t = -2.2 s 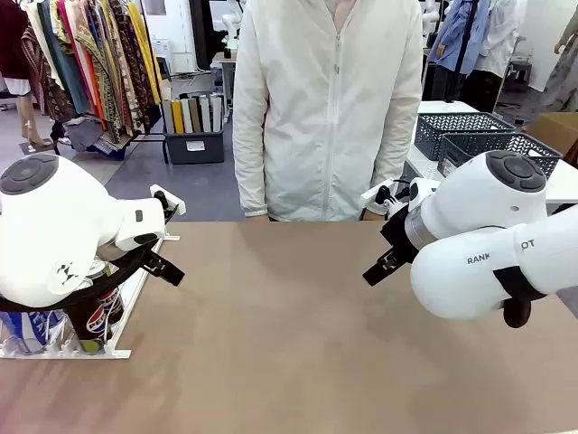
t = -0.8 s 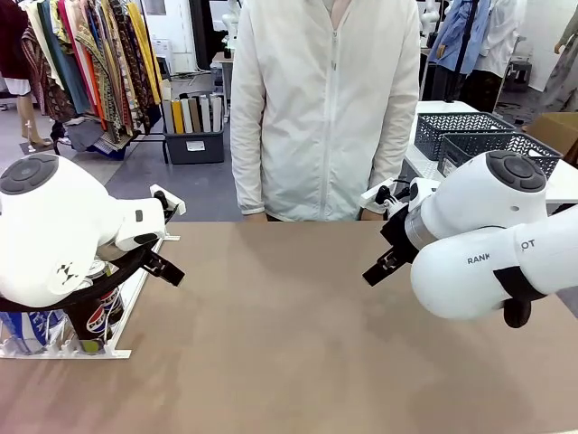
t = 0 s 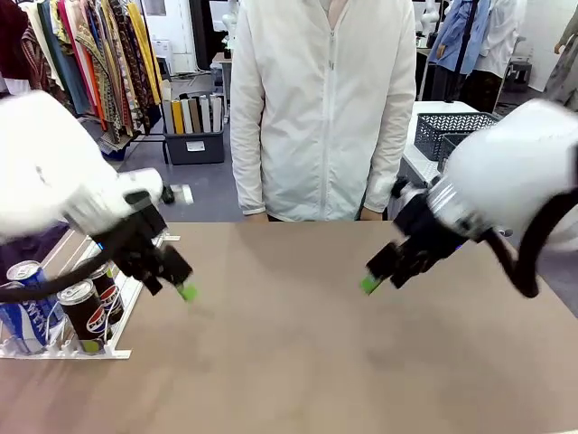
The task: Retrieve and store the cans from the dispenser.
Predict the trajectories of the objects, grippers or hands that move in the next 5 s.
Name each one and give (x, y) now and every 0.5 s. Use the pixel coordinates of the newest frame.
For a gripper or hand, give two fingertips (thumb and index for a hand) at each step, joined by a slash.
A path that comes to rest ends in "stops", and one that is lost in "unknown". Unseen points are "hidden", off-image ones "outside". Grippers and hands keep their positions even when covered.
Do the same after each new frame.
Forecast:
dark gray plastic basket: (499, 163) (499, 163) (499, 163) (496, 182) (490, 213) (483, 243) (467, 263) (454, 278) stops
hand on the left: (268, 232)/(262, 243) outside (433, 191)/(430, 201) (427, 189)/(427, 200) (419, 186)/(421, 200) (406, 185)/(411, 201) (379, 193)/(383, 209) (337, 207)/(338, 221) (252, 233)/(245, 244) (246, 235)/(240, 246) (243, 237)/(236, 248)
hand on the right: (360, 225)/(366, 237) (375, 218)/(379, 228) (411, 168)/(407, 178) (440, 147)/(436, 155) (457, 164)/(460, 167) (469, 179)/(477, 180) (457, 190)/(464, 196) (430, 203)/(435, 214) (356, 224)/(362, 234) (348, 228)/(353, 239) (349, 229)/(355, 240)
robot's left gripper: (191, 301)/(161, 293) (74, 176)/(69, 200) outside outside outside outside outside outside (28, 280)/outside (34, 302)/outside (33, 309)/outside
robot's right gripper: (394, 288)/(363, 292) (498, 211)/(499, 183) outside outside stops

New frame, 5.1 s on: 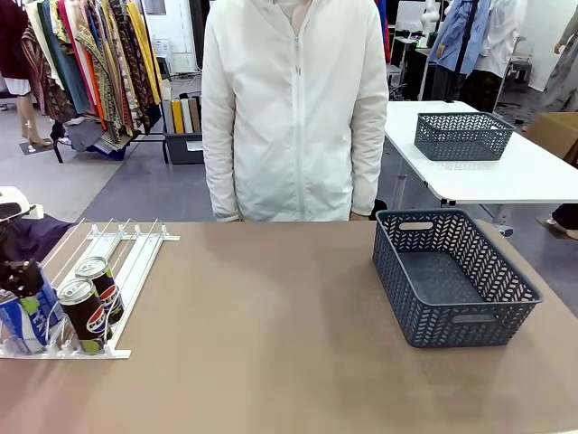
blue Pocari Sweat can: (22, 318) (22, 318) (12, 287) (3, 241) (59, 226) (158, 228) (240, 253) (274, 294) (273, 304) (277, 306) (278, 307)
blue Pocari Sweat can: (37, 295) (37, 295) (30, 305) (23, 315) stops
hand on the left: (242, 238)/(236, 249) (247, 237)/(241, 248) (288, 234)/(282, 245) (292, 231)/(286, 243) (289, 230)/(283, 242) (281, 231)/(274, 242) (275, 231)/(269, 242) outside outside outside outside
hand on the right: (350, 230)/(355, 241) (349, 228)/(354, 239) (366, 223)/(371, 235) outside outside outside (365, 229)/(371, 239) (367, 227)/(373, 238) stops
robot's left gripper: (32, 309)/outside (30, 308)/outside (16, 289)/outside outside outside (67, 200)/(42, 194) (271, 261)/(252, 247) (281, 291)/(264, 273) (288, 307)/(271, 288) (293, 310)/(272, 287) (289, 276)/(263, 248)

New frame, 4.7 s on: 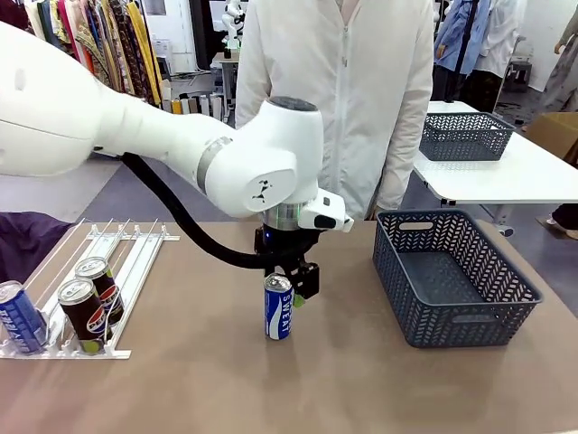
blue Pocari Sweat can: (278, 307) (278, 307) (278, 307) (278, 307) (309, 286) (395, 257) (440, 247) stops
hand on the left: outside (267, 230)/(261, 241) (277, 214)/(271, 224) (290, 240)/(280, 252) (324, 250)/(310, 263) (405, 230)/(407, 239) (435, 203)/(439, 215) (348, 207)/(344, 219) (298, 222)/(292, 233) (298, 227)/(292, 238) (290, 229)/(284, 240)
robot's left gripper: (297, 305)/(272, 277) (255, 241)/(227, 216) (52, 179)/(32, 189) outside outside outside outside outside outside (14, 269)/outside (32, 294)/outside

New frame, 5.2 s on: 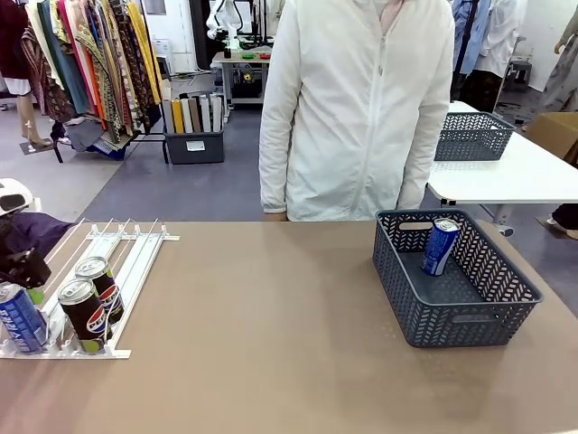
blue Pocari Sweat can: (21, 317) (21, 317) (21, 317) (18, 309) (3, 248) (0, 234) (2, 228) (154, 223) (217, 247) (249, 279) (274, 304)
hand on the left: (287, 230)/(281, 241) (275, 233)/(268, 244) (266, 236)/(260, 247) (269, 237)/(263, 248) (271, 237)/(265, 248) (273, 237)/(266, 248) (273, 237)/(267, 248) (274, 237)/(267, 248) outside outside outside
robot's left gripper: (36, 301)/outside (39, 305)/outside (31, 309)/outside (29, 306)/outside outside outside outside (169, 203)/(143, 199) (286, 278)/(263, 268) (281, 299)/(260, 287) (282, 301)/(260, 289)

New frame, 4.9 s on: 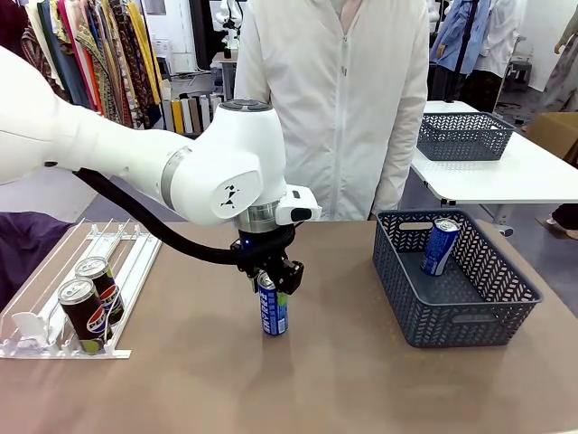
blue Pocari Sweat can: (274, 304) (274, 304) (274, 305) (276, 304) (329, 267) (405, 220) (410, 241) (412, 250) stops
hand on the left: outside outside outside (294, 238)/(288, 249) (340, 238)/(337, 257) (392, 185)/(391, 203) (350, 185)/(347, 198) (310, 211)/(305, 222) (298, 232)/(291, 243) (311, 222)/(305, 232) (347, 215)/(343, 234)
hand on the right: (368, 230)/(374, 241) (367, 230)/(373, 241) (366, 230)/(371, 241) (365, 228)/(371, 239) (368, 225)/(373, 236) outside outside outside outside (408, 205)/(420, 212) (426, 210)/(439, 213)
robot's left gripper: (282, 301)/(261, 289) (288, 293)/(257, 276) (269, 236)/(230, 228) (87, 176)/(66, 198) outside outside outside outside (29, 254)/outside (72, 277)/(23, 276) (87, 282)/(38, 282)

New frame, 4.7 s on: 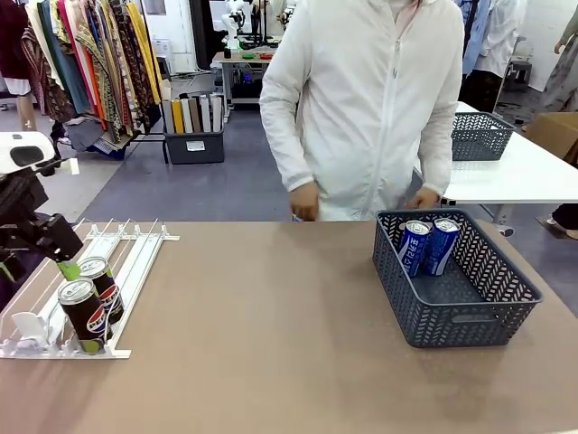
dark gray plastic basket: (454, 278) (456, 278) (469, 245) (491, 191) (501, 168) (503, 165) stops
blue Pocari Sweat can: (441, 247) (441, 247) (450, 220) (465, 175) (473, 156) (477, 155) stops
blue Pocari Sweat can: (412, 250) (412, 250) (432, 224) (466, 182) (483, 163) (488, 161) stops
black Pepsi can: (85, 316) (85, 316) (85, 316) (85, 316) (81, 307) (74, 292) (65, 276) (46, 252) (39, 242) (146, 234) (251, 259)
black Pepsi can: (101, 291) (101, 291) (101, 291) (101, 291) (102, 291) (102, 290) (101, 293) (89, 312) (84, 319) stops
hand on the left: (318, 213)/(312, 223) (367, 215)/(363, 241) (416, 201)/(413, 227) (465, 177)/(463, 193) (436, 185)/(433, 197) (356, 214)/(352, 225) (293, 236)/(287, 247) (295, 234)/(288, 245) (295, 233)/(289, 244) (383, 184)/(378, 196) (437, 141)/(437, 151)
hand on the right: (408, 205)/(420, 212) (438, 213)/(452, 214) (448, 195)/(459, 192) (446, 159)/(450, 154) (430, 165)/(432, 164) (404, 199)/(408, 204) (385, 226)/(391, 237) (396, 228)/(402, 239) (400, 224)/(405, 235) outside outside
robot's left gripper: (72, 277)/(23, 275) (96, 287)/(48, 288) (107, 296)/(59, 298) (106, 301)/(57, 302) (98, 303)/(65, 304) (97, 302)/(65, 303) (70, 248)/(34, 248) (33, 223)/outside (46, 229)/(8, 225) (115, 212)/(83, 208) (282, 255)/(257, 244)

